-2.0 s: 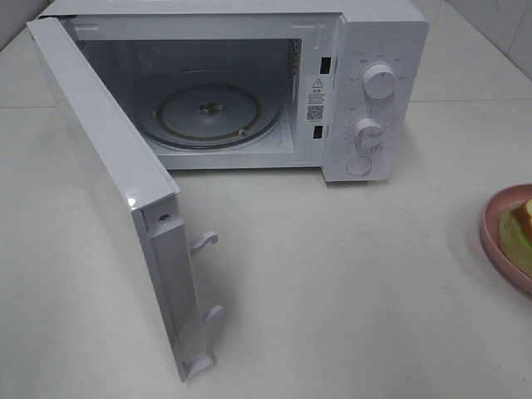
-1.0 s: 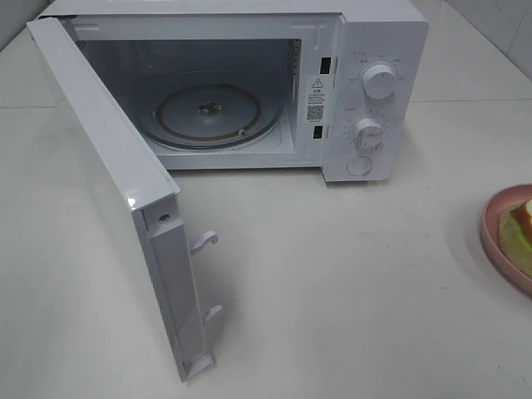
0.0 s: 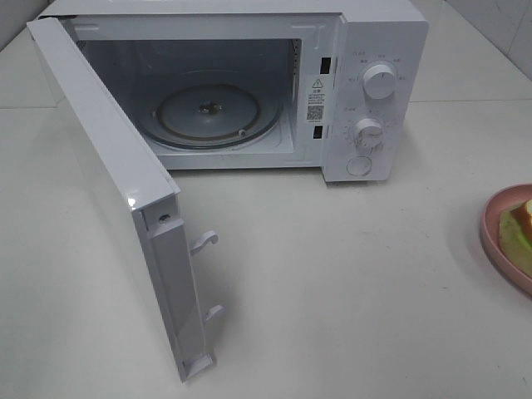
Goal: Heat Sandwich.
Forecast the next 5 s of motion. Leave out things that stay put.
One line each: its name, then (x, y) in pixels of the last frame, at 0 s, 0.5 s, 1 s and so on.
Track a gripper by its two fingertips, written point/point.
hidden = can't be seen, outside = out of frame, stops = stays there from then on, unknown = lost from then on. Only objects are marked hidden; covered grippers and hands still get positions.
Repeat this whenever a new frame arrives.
white microwave door: (117, 185) (117, 185) (117, 185) (117, 185) (117, 185) (117, 185) (117, 185) (117, 185) (117, 185) (155, 164) (192, 129)
black robot gripper: outside outside outside outside outside outside outside (37, 175)/(18, 138) (74, 184)/(60, 142) (124, 180)/(112, 137) (193, 164)/(179, 123)

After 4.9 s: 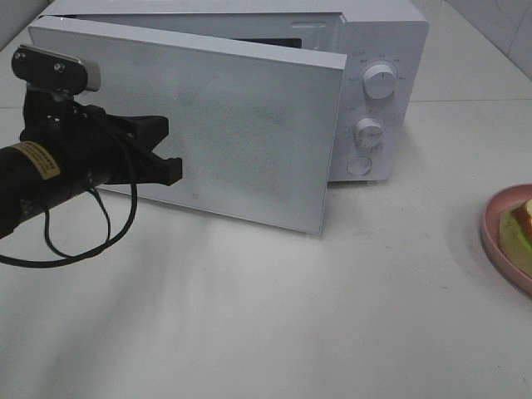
white microwave door: (190, 133) (199, 115) (199, 111) (200, 109) stops
black robot gripper: (180, 170)/(167, 127) (244, 143)/(225, 105) (288, 118)/(263, 87) (313, 117)/(288, 87) (339, 117)/(313, 87) (335, 117)/(309, 90) (311, 132)/(286, 104) (277, 158)/(261, 132) (234, 243)/(230, 216) (98, 201)/(87, 163) outside

